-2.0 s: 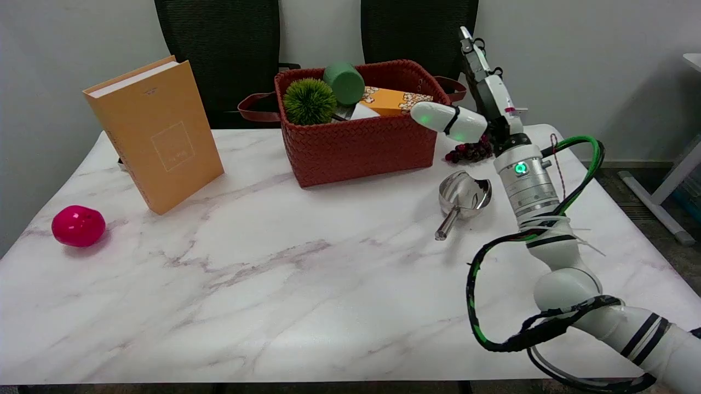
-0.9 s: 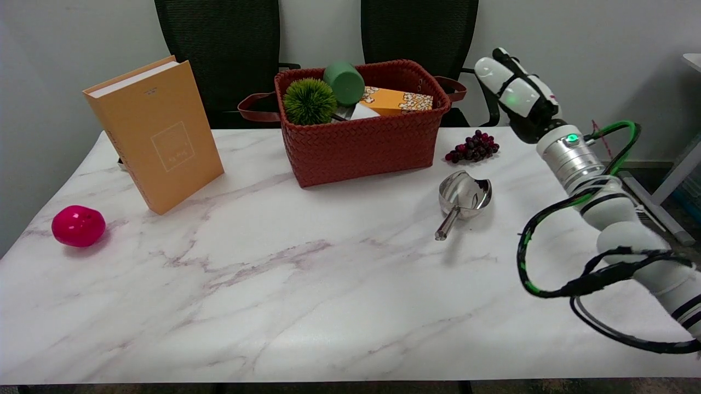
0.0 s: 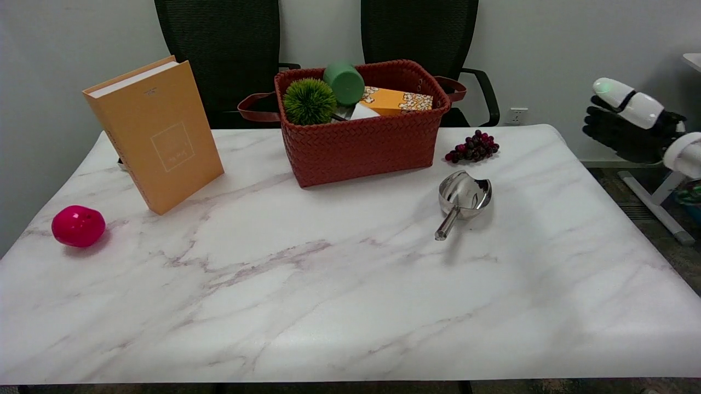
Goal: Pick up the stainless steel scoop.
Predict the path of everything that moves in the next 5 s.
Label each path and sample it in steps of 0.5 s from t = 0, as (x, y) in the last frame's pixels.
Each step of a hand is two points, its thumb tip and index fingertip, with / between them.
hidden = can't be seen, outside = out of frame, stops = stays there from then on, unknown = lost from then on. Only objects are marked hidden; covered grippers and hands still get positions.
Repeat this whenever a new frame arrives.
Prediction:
five-fingered robot hand: (596, 84)/(593, 99) (613, 79)/(597, 88) (602, 101)/(568, 120) (584, 134)/(542, 156) (577, 158)/(529, 185) (566, 174)/(516, 202) (551, 190)/(505, 214) (537, 198)/(493, 221) (522, 201)/(481, 224) (508, 204)/(468, 227) (496, 204)/(458, 227)

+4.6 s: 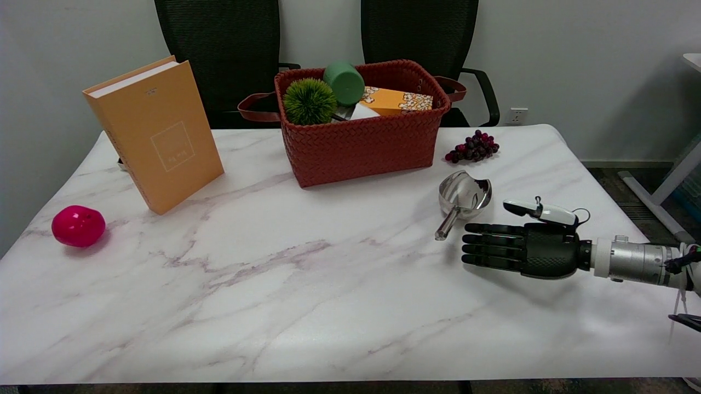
five-fingered robot hand: (505, 205)/(466, 228) (494, 203)/(456, 227) (482, 202)/(446, 227) (479, 200)/(442, 225) (483, 194)/(445, 219) (479, 190)/(442, 214) (477, 190)/(439, 213) (482, 193)/(443, 216) (486, 196)/(448, 219) (495, 198)/(458, 222) (504, 200)/(467, 225)

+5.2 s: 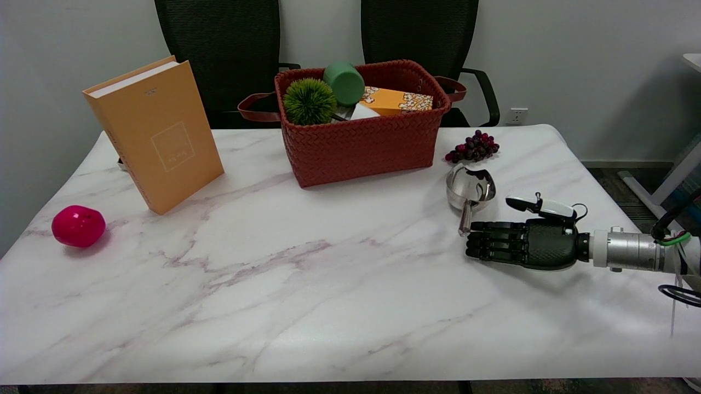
five-fingered robot hand: (507, 200)/(471, 227) (497, 200)/(461, 227) (488, 199)/(452, 226) (483, 197)/(447, 225) (477, 195)/(441, 223) (472, 190)/(436, 221) (467, 184)/(430, 219) (476, 176)/(431, 217) (487, 167)/(434, 214) (476, 166)/(435, 213) (463, 175)/(435, 209)

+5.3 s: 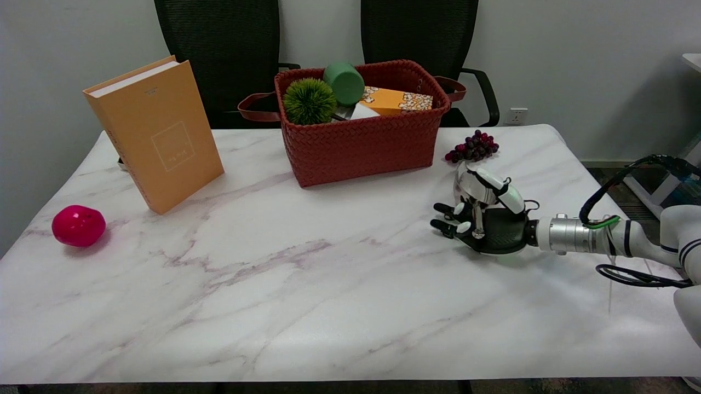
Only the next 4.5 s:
stainless steel scoop: (476, 193) (480, 190) (481, 183) (482, 175) (483, 169) (487, 164) (490, 159) (494, 137) (500, 106) (506, 74)
five-fingered robot hand: (461, 182)/(436, 206) (467, 181)/(460, 198) (468, 175)/(467, 189) (469, 168)/(470, 181) (470, 162)/(478, 175) (473, 159)/(487, 172) (479, 156)/(497, 173) (483, 139)/(502, 159) (484, 115)/(505, 135) (486, 90)/(507, 111)

